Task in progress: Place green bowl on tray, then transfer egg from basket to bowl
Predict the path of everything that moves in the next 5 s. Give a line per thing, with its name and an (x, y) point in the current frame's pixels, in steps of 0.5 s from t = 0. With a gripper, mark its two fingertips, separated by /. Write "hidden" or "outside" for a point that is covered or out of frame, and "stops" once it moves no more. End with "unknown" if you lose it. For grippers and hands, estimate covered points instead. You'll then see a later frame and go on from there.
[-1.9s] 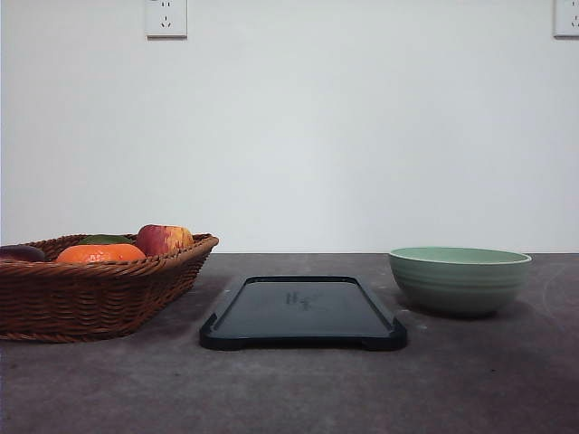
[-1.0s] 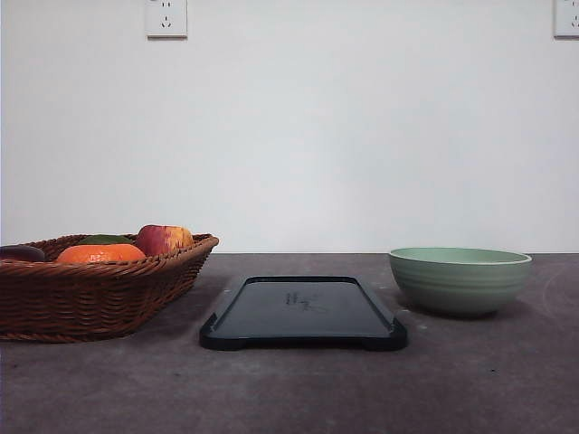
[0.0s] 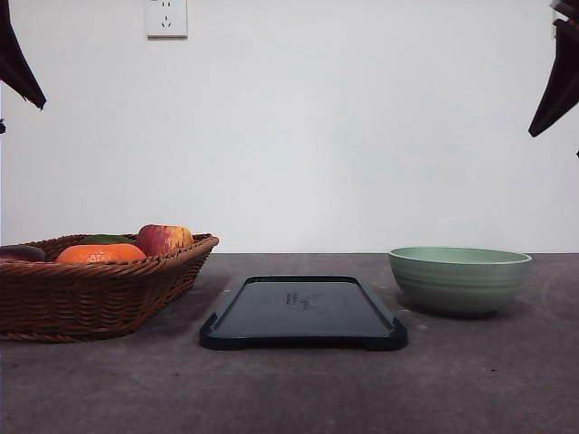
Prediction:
green bowl: (460, 281) (460, 281) (460, 281) (460, 252) (414, 202) (293, 200) (294, 234) (295, 269) (295, 276) stops
robot's left gripper: (10, 119)/(38, 102) (10, 119)/(38, 102) (10, 118)/(38, 102) (11, 117)/(38, 101) (11, 117)/(38, 101) (11, 117)/(38, 101) (11, 117)/(38, 101) (9, 119)/(37, 102) (4, 125)/(32, 108) (6, 127)/(34, 110) (53, 101)/(77, 89)
robot's right gripper: (532, 139)/(569, 157) (517, 179)/(553, 191) (504, 248)/(536, 258) (511, 283)/(511, 283) (469, 194)/(469, 194) (337, 205)/(337, 205) (337, 263)/(338, 263) (326, 231)/(348, 234) (327, 142)/(348, 147) (409, 130)/(432, 137) (481, 128)/(506, 136)

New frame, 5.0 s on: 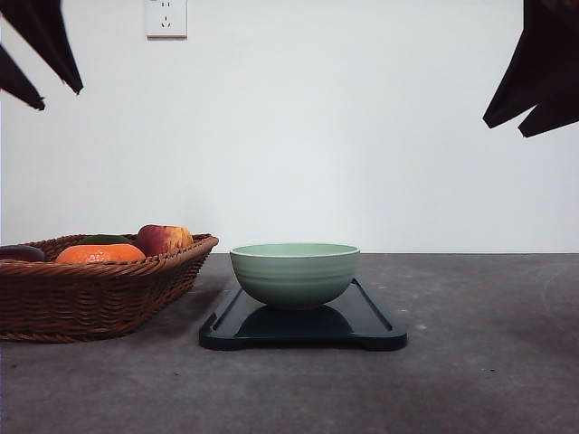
brown egg: hidden hidden hidden hidden hidden hidden (129, 195) (234, 169) (285, 221) (289, 254) (291, 262)
robot's left gripper: (53, 101)/(77, 89) (92, 177)/(127, 174) (95, 257)/(136, 259) (95, 278)/(135, 280) (101, 293)/(127, 294) (105, 292)/(123, 294) (126, 209)/(144, 209) (258, 162)/(274, 156) (301, 237)/(318, 236) (306, 266)/(323, 266) (306, 279)/(323, 279)

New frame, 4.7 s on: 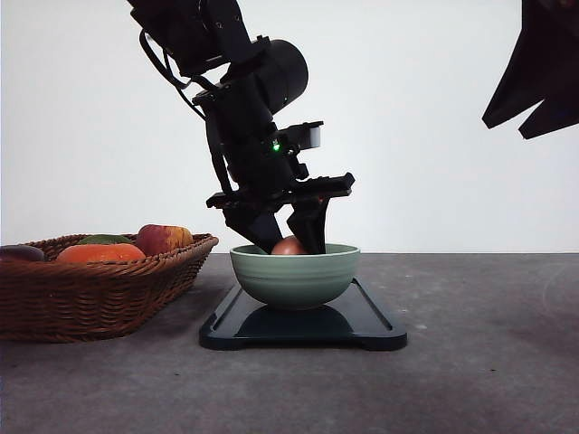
brown egg: (290, 255) (291, 268) (293, 270) hidden hidden hidden hidden hidden hidden hidden hidden
robot's left gripper: (306, 266)/(323, 266) (306, 281)/(323, 281) (308, 285)/(326, 285) (308, 292)/(327, 293) (294, 297)/(329, 298) (294, 211)/(331, 208) (253, 130)/(290, 120) (125, 119)/(168, 103) (6, 140)/(62, 120) (21, 128)/(21, 128) (7, 117)/(7, 117)
robot's right gripper: (481, 127)/(506, 136) (483, 130)/(508, 139) (484, 131)/(509, 140) (487, 137)/(513, 145) (490, 140)/(516, 149) (490, 140)/(516, 149) (490, 141)/(516, 149) (490, 141)/(516, 149) (490, 141)/(516, 149) (497, 143)/(499, 144) (497, 143)/(499, 144)

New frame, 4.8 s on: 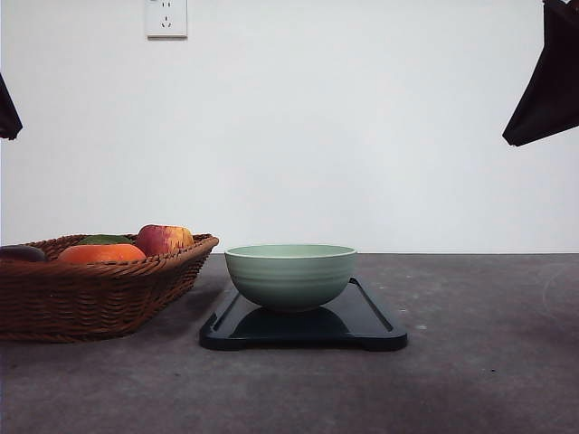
robot's left gripper: (21, 128)/(21, 128) outside outside outside stops
robot's right gripper: (497, 143)/(499, 144) (497, 143)/(499, 143) (497, 143)/(499, 143) (497, 143)/(499, 143) (508, 144)/(510, 145) outside outside stops

